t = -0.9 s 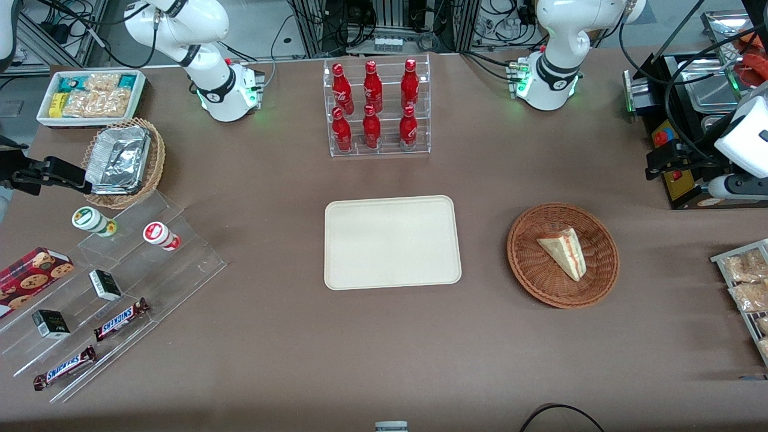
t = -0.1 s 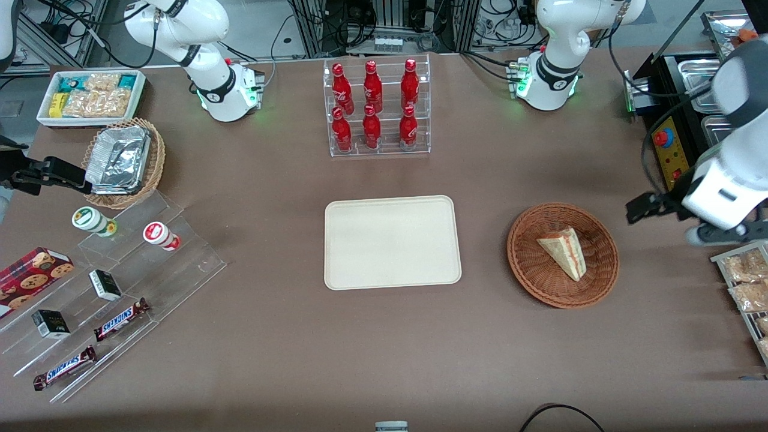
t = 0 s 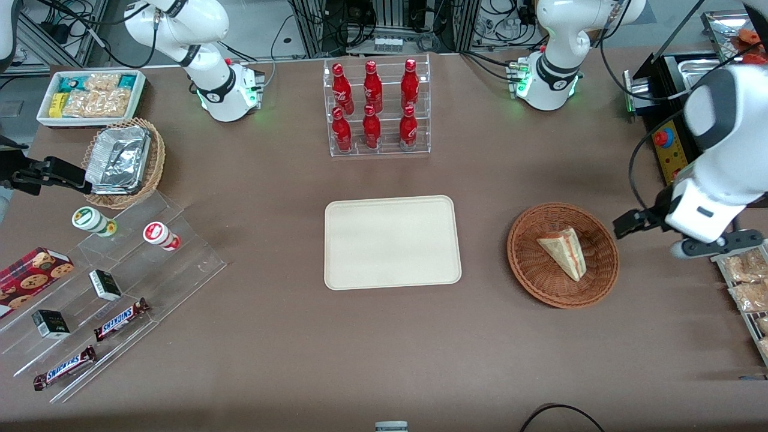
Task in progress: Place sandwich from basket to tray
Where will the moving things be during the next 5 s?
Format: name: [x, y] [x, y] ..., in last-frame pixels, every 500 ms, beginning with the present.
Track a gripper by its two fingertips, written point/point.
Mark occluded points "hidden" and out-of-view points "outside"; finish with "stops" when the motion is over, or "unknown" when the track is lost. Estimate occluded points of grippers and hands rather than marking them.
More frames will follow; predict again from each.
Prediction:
triangular sandwich: [565, 252] [565, 252] [565, 252] [565, 252] [572, 250] [539, 242] [480, 232] [409, 253] [390, 252] stops
gripper: [618, 235]/[659, 227] [574, 251]/[601, 234] [555, 246]/[581, 230] [552, 251]/[576, 236] [560, 250]/[570, 243] [579, 219]/[585, 215] [470, 212]/[477, 210] [401, 234]/[408, 233] [387, 241]/[393, 241] [387, 241]/[394, 240] [375, 242]/[406, 238]

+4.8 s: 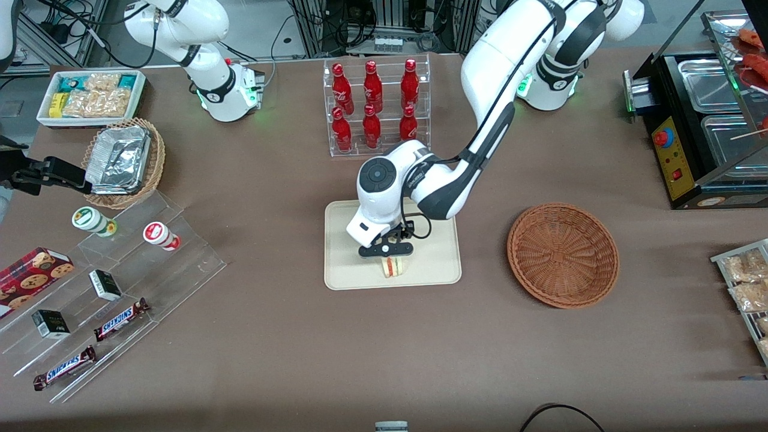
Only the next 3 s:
gripper: [377, 243]/[398, 241] [406, 235]/[444, 222] [507, 223]/[548, 204] [599, 179]/[646, 172] [643, 168]/[693, 168] [648, 189]/[698, 188] [652, 190]/[702, 189]

